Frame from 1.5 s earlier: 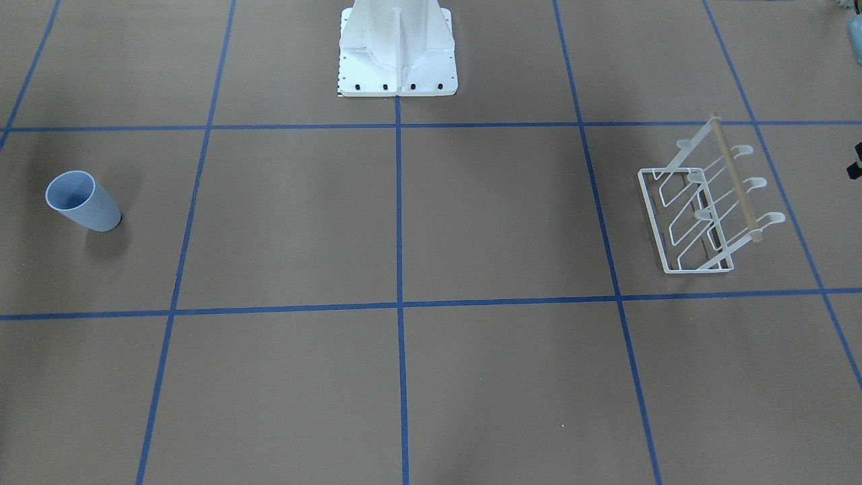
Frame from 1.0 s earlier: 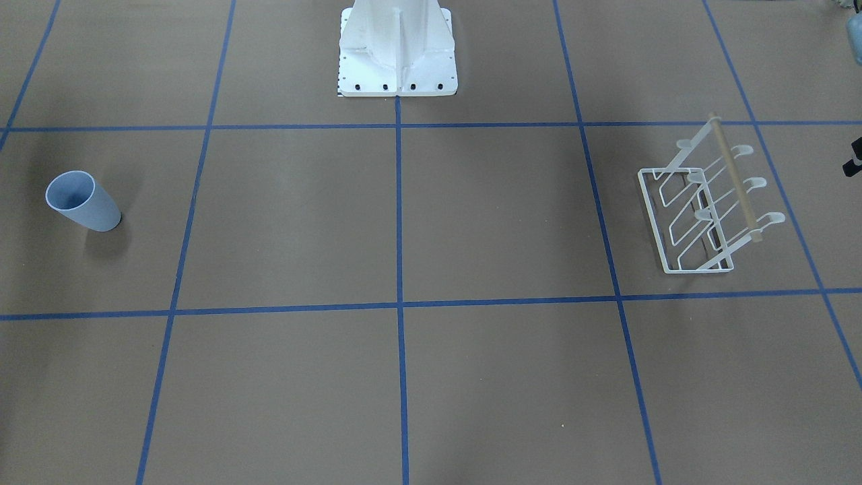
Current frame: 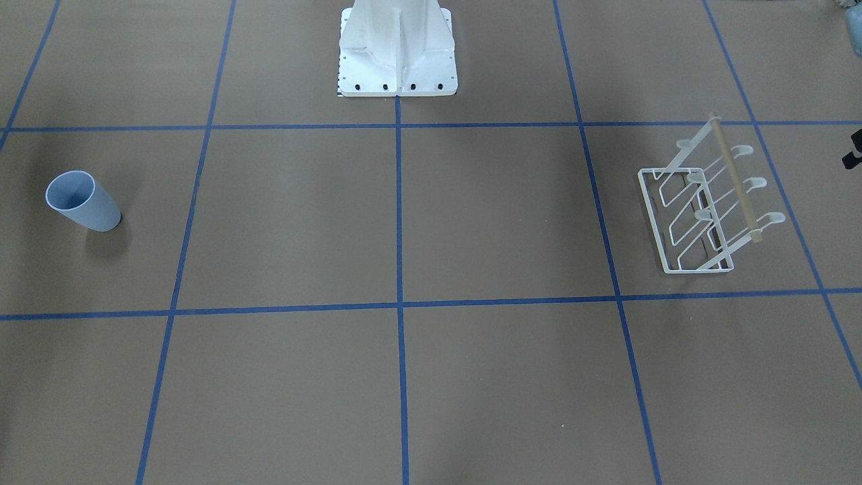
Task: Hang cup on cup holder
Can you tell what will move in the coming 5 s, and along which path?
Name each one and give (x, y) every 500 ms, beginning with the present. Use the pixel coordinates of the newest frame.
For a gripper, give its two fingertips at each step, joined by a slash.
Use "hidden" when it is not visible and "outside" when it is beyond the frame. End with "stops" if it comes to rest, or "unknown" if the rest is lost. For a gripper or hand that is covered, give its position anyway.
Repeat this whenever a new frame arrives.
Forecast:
light blue cup: (84, 202) (84, 202) (84, 202) (84, 202) (84, 202) (84, 202) (84, 202) (84, 202) (84, 202) (118, 196) (183, 184)
robot's left gripper: outside/(853, 167) outside/(852, 164) outside/(851, 163) outside/(850, 158) outside/(849, 156) outside/(848, 155) outside/(848, 154) outside/(848, 154) outside/(848, 154) outside/(848, 154) outside/(822, 153)
robot's right gripper: outside outside outside outside outside (40, 185)/outside (63, 184)/(15, 203) (78, 190)/(30, 207) (79, 197)/(50, 208) (78, 197)/(76, 198) (125, 189)/(123, 190)

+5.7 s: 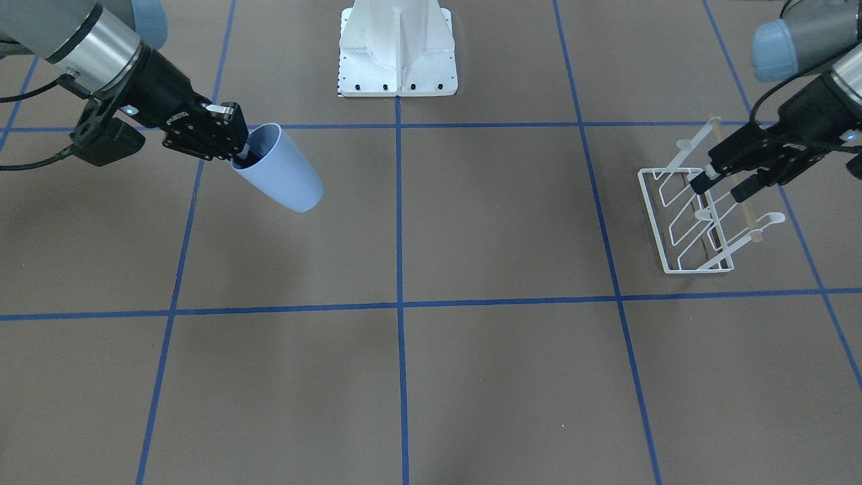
light blue cup: (279, 167) (311, 139) (343, 111) (366, 87) (364, 75) (361, 63) (363, 53) (368, 43) (379, 31) (381, 25) (385, 21)
robot's left gripper: (735, 198)/(695, 190) (612, 192)/(581, 182) (545, 166)/(518, 146) (497, 146)/(470, 121) (451, 126)/(431, 99) (443, 100)/(436, 71) (435, 80)/(432, 49) (426, 63)/(423, 31) (416, 49)/(414, 16) (413, 44)/(413, 10) (410, 40)/(410, 8)
robot's right gripper: (256, 169)/(254, 170) (304, 148)/(302, 149) (339, 111)/(337, 112) (345, 94)/(344, 95) (347, 82)/(346, 82) (345, 68)/(344, 69) (345, 58)/(346, 59) (362, 38)/(362, 38) (365, 37)/(365, 37) (367, 26)/(368, 27) (370, 26)/(371, 26)

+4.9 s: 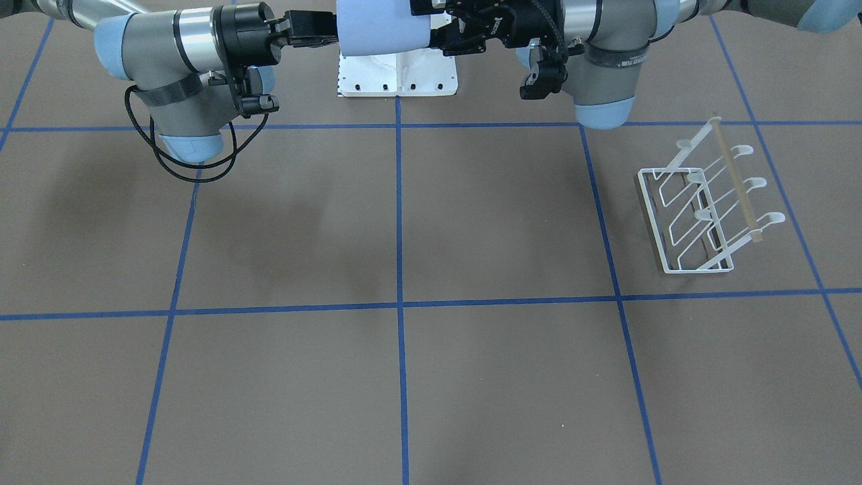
light blue cup: (382, 20) (398, 22) (413, 24) (451, 43) (550, 110) (649, 176) (699, 205) (706, 201) (713, 197) (712, 200) (703, 208)
robot's left gripper: (411, 41)/(411, 9) (407, 36)/(406, 9) (411, 30)/(412, 3) (480, 62)/(485, 33) (622, 143)/(618, 118) (703, 189)/(685, 174) (746, 189)/(713, 180) (771, 160)/(729, 157) (758, 176)/(715, 174) (748, 190)/(705, 189) (736, 197)/(695, 195)
robot's right gripper: (370, 26)/(370, 26) (370, 25)/(371, 27) (334, 37)/(345, 52) (257, 94)/(267, 125) (140, 180)/(132, 213) (36, 231)/(3, 260) outside outside outside outside outside

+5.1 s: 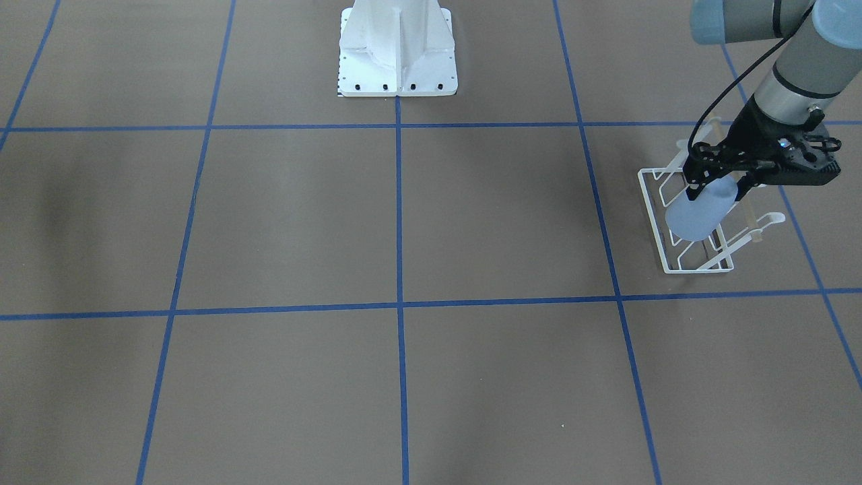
light blue cup: (702, 209) (694, 216) (685, 224) stops
robot's left gripper: (734, 197)/(694, 196) (727, 206)/(686, 205) (736, 205)/(680, 201) (813, 190)/(752, 180) outside/(848, 163) outside outside/(858, 164) outside/(858, 163) outside/(858, 156) stops

